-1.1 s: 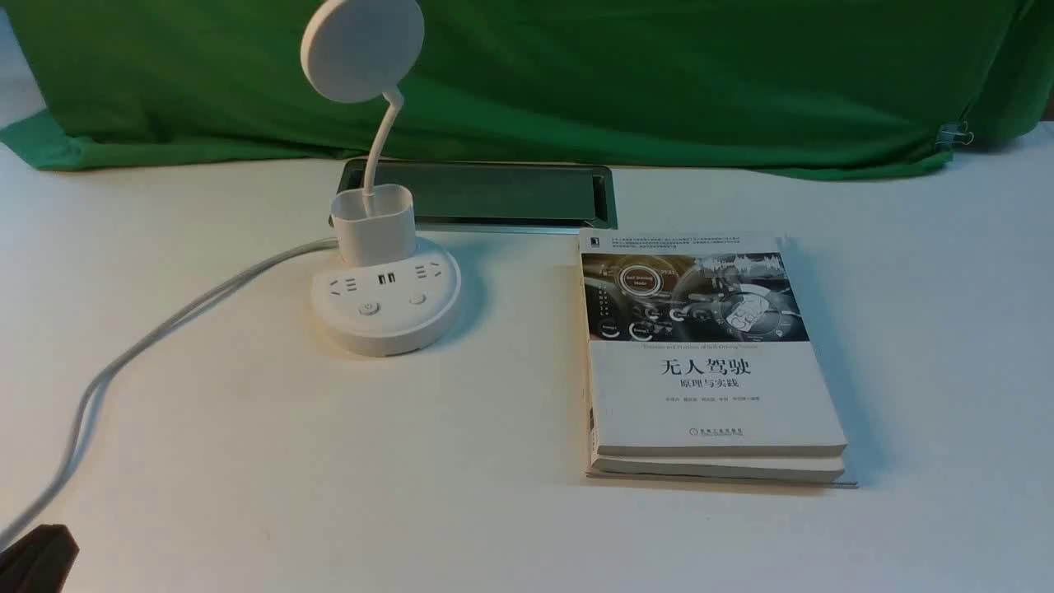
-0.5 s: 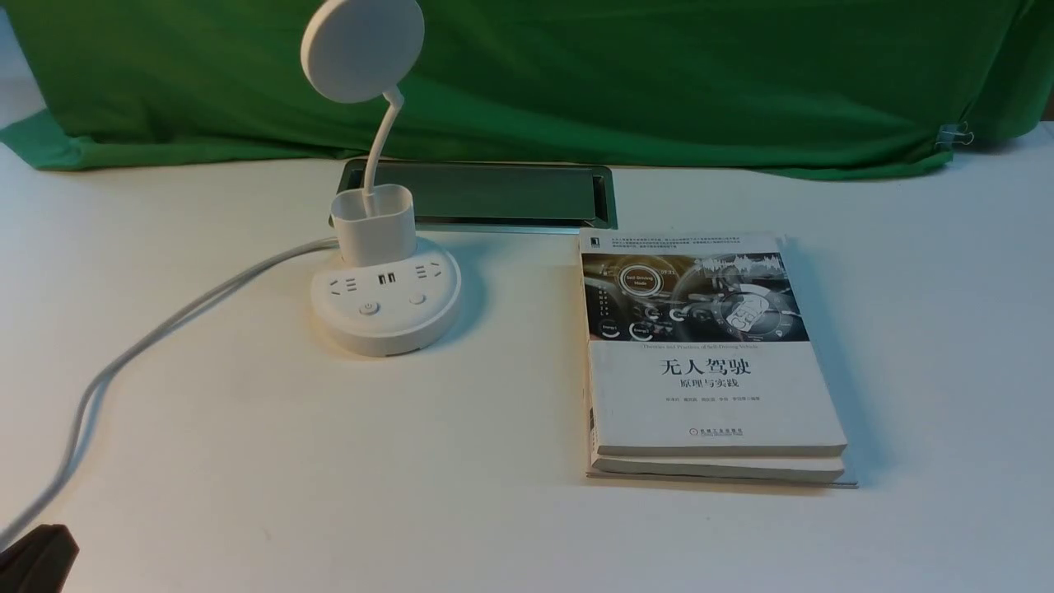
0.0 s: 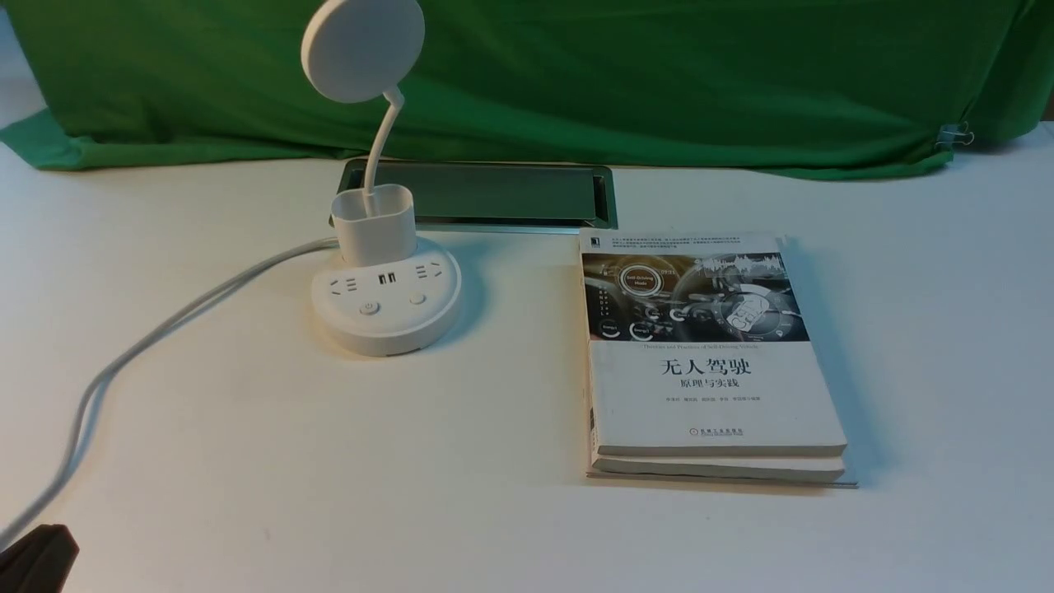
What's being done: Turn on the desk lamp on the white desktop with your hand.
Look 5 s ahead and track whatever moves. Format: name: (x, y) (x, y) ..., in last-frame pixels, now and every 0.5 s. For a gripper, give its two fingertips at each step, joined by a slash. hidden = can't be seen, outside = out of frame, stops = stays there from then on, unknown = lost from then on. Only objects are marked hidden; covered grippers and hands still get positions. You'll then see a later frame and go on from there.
robot's left gripper: (47, 538)/(51, 538) (44, 534)/(48, 534) outside outside (300, 375)/(303, 375) (393, 321)/(395, 321) (422, 291)/(424, 292) (428, 282)/(430, 282) (418, 289)/(420, 289) (421, 269)/(423, 269) (424, 288)/(426, 288)

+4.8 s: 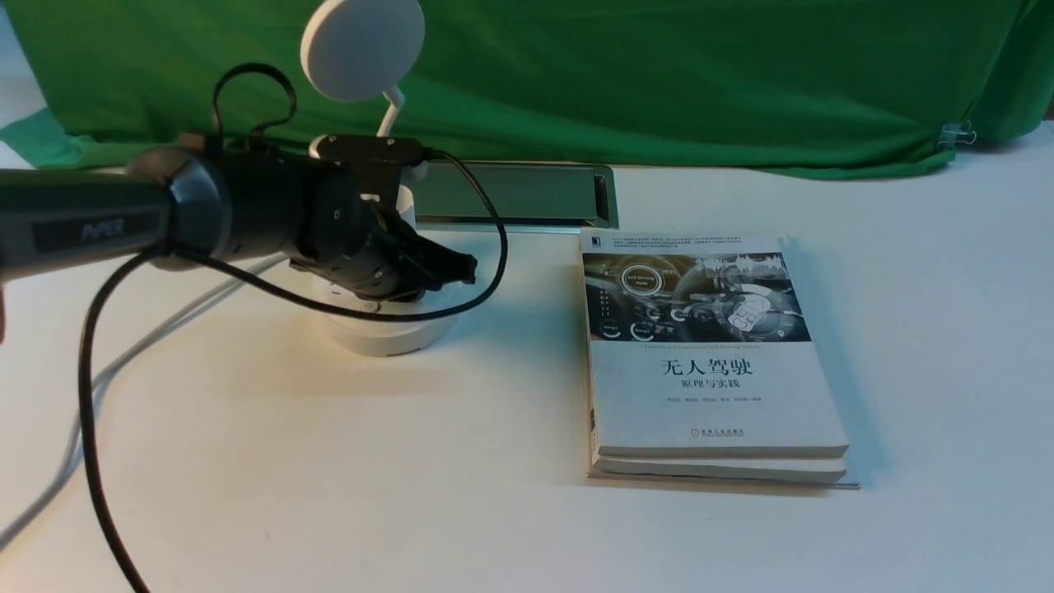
robot's left gripper: (425, 284)/(427, 284) (427, 294)/(429, 295) (426, 241)/(429, 241) (454, 394)/(457, 395) (294, 258)/(297, 259) (184, 406)/(188, 408) (76, 393)/(80, 395) outside (29, 541)/(33, 541) stops

